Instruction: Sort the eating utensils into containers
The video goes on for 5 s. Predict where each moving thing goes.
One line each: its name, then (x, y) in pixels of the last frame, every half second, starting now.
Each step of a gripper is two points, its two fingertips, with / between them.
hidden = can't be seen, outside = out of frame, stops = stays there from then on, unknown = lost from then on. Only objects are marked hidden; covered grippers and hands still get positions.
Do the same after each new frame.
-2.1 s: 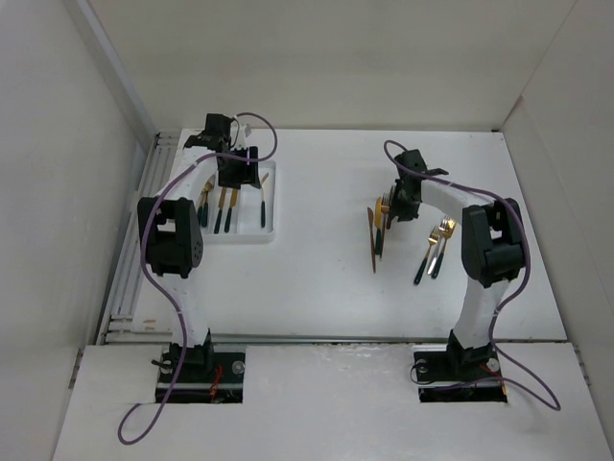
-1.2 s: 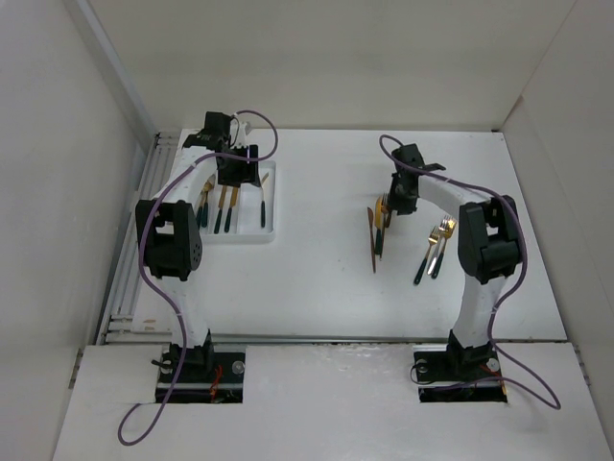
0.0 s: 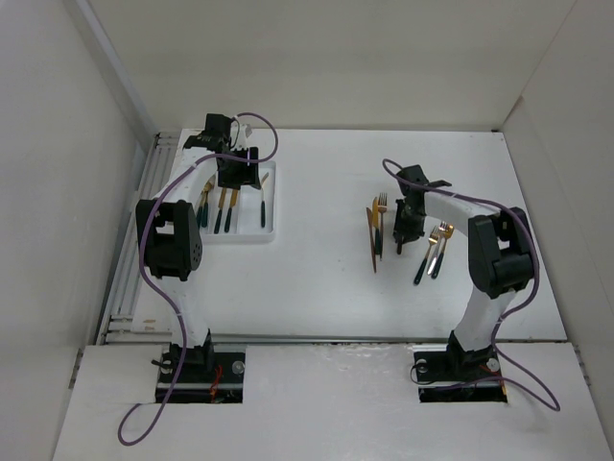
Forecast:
small dark brown fork: (400, 231) (400, 223) (404, 200) (334, 147) (330, 144) (288, 156) (250, 175) (253, 193) stops
robot's left gripper: (241, 188)/(259, 187) (240, 187)/(258, 187) (266, 178)/(285, 181) (324, 171)/(339, 186) (315, 173)/(326, 179) (307, 184)/(309, 185) (256, 199)/(259, 199) (250, 212)/(264, 208) (242, 193)/(261, 188) (239, 183)/(260, 181) (239, 183)/(260, 180)
robot's right gripper: (398, 241)/(403, 242) (402, 234)/(402, 234) (401, 201)/(401, 201) (329, 158)/(329, 158) (326, 157)/(326, 157) (315, 160)/(322, 164) (328, 170)/(340, 176) (346, 180)/(360, 186) (385, 215)/(390, 216) (387, 220)/(389, 221) (386, 209)/(393, 211)

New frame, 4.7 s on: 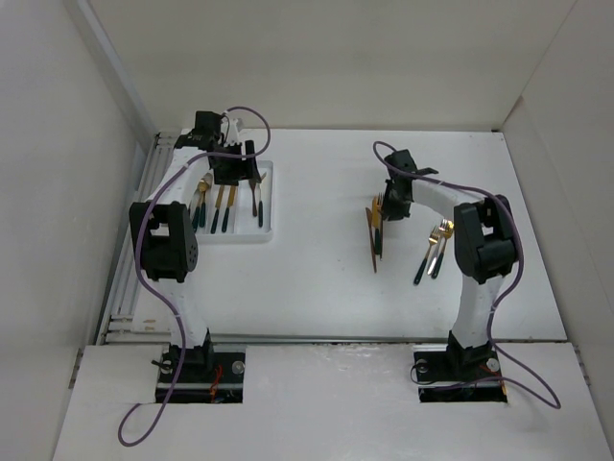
copper fork: (382, 227) (382, 227) (381, 226) (352, 190) (325, 178) (304, 183) (245, 185) (254, 198) (259, 200) stops
copper knife: (371, 239) (371, 239) (361, 239) stops
robot's left gripper: (239, 183)/(260, 181) (239, 183)/(260, 180) (239, 187)/(260, 184) (303, 194)/(321, 201) (315, 192)/(328, 198) (314, 194)/(316, 195) (250, 195)/(252, 195) (257, 208)/(260, 207) (247, 201)/(263, 198) (238, 182)/(256, 181) (237, 174)/(256, 173)
robot's right gripper: (386, 218)/(389, 219) (384, 214)/(390, 216) (380, 217)/(380, 217) (367, 163)/(367, 163) (327, 171)/(327, 171) (316, 172)/(316, 172) (316, 168)/(325, 172) (326, 174)/(335, 178) (390, 194)/(399, 198) (445, 244)/(447, 245) (445, 257)/(449, 259)

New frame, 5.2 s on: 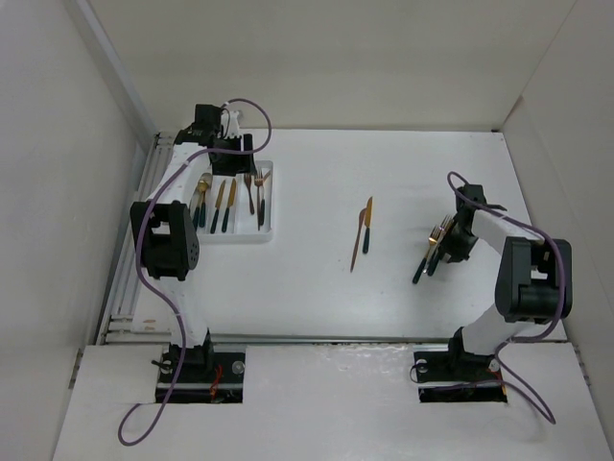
gold fork with green handle: (440, 247) (440, 247) (441, 247) (445, 229) (415, 175) (328, 157) (308, 153) (253, 169) (250, 186) (252, 190) (252, 192)
robot's left gripper: (237, 174)/(256, 173) (237, 174)/(256, 173) (237, 175)/(256, 174) (236, 175)/(257, 175) (284, 172)/(304, 180) (315, 184)/(330, 194) (316, 188)/(319, 189) (249, 198)/(252, 197) (256, 214)/(260, 213) (247, 205)/(258, 203) (244, 185)/(258, 185)
robot's right gripper: (444, 258)/(448, 260) (448, 244)/(454, 248) (439, 253)/(446, 257) (449, 253)/(449, 253) (408, 162)/(408, 162) (321, 164)/(321, 164) (314, 160)/(316, 161) (328, 164)/(337, 169) (336, 173)/(346, 178) (353, 168)/(363, 173) (424, 234)/(428, 237)

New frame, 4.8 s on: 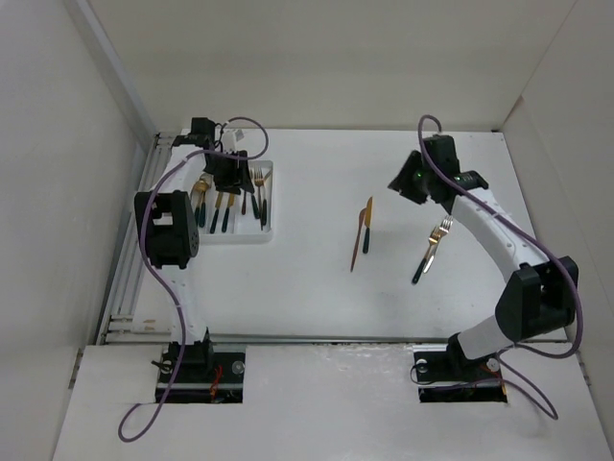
silver fork: (436, 244) (436, 244) (436, 244) (436, 244) (438, 244) (423, 190) (341, 173) (312, 168) (293, 169) (259, 185) (255, 194)
robot's left gripper: (242, 193)/(254, 191) (251, 183)/(265, 184) (250, 184)/(264, 185) (250, 185)/(264, 186) (250, 185)/(264, 186) (266, 184)/(285, 189) (301, 181)/(316, 191) (309, 194)/(313, 196) (286, 191)/(287, 192) (260, 209)/(262, 208) (252, 212)/(263, 211)
robot's right gripper: (392, 186)/(401, 192) (431, 242)/(434, 244) (440, 245)/(446, 249) (439, 243)/(445, 246) (441, 243)/(441, 243) (446, 189)/(446, 189) (330, 166)/(330, 166) (311, 165)/(311, 165) (307, 167)/(315, 171) (335, 162)/(344, 167) (355, 164)/(364, 169)

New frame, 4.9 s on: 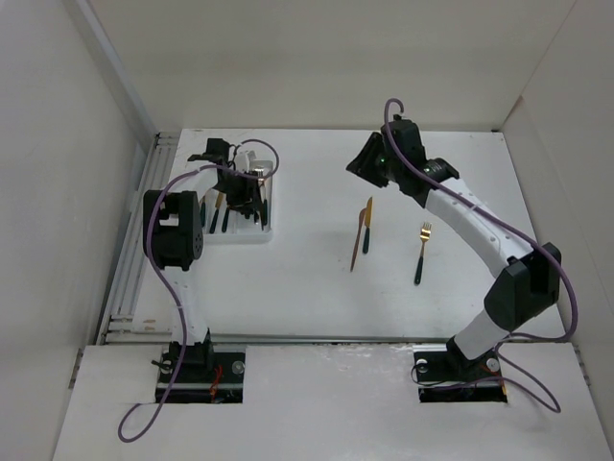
gold fork with green handle: (422, 253) (422, 253) (422, 253) (422, 253) (409, 209) (361, 178) (325, 169) (309, 170) (249, 178) (256, 193) (258, 198)
robot's left gripper: (254, 212)/(264, 210) (244, 187)/(257, 186) (238, 174)/(253, 173) (238, 175)/(254, 175) (247, 175)/(266, 177) (303, 189)/(318, 197) (312, 188)/(326, 197) (314, 196)/(317, 197) (257, 202)/(260, 201) (254, 213)/(261, 211) (244, 194)/(257, 191)
robot's right gripper: (350, 166)/(358, 171) (405, 202)/(413, 207) (414, 256)/(422, 260) (418, 257)/(424, 259) (422, 246)/(422, 246) (356, 166)/(356, 166) (325, 174)/(325, 174) (315, 172)/(315, 172) (329, 167)/(338, 172) (350, 170)/(361, 175) (369, 216)/(375, 218)

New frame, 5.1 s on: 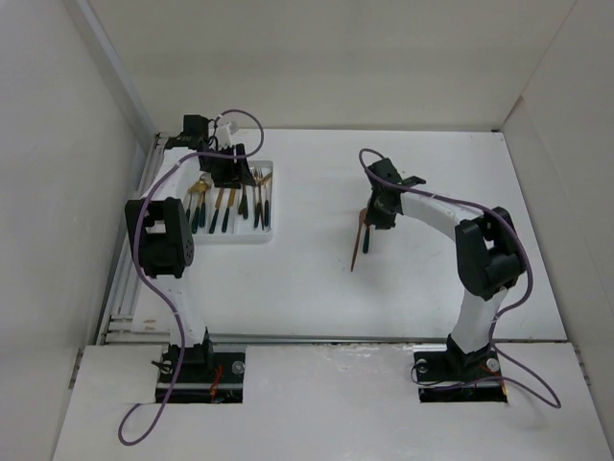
gold knife with green handle: (367, 225) (369, 225) (374, 221) (351, 182) (318, 165) (317, 168) (297, 166) (240, 171) (228, 188) (223, 196) (223, 196)
robot's left gripper: (242, 186)/(255, 184) (239, 182)/(253, 179) (240, 182)/(256, 180) (288, 185)/(303, 191) (308, 186)/(322, 194) (311, 190)/(313, 191) (291, 188)/(293, 188) (232, 194)/(235, 194) (223, 211)/(230, 210) (216, 202)/(232, 200) (214, 188)/(231, 186)
robot's right gripper: (370, 225)/(376, 227) (367, 231)/(373, 232) (372, 231)/(372, 231) (357, 173)/(357, 173) (316, 173)/(316, 173) (311, 178)/(311, 178) (305, 168)/(317, 176) (323, 164)/(335, 171) (333, 170)/(351, 179) (354, 221)/(372, 225) (352, 233)/(362, 235)

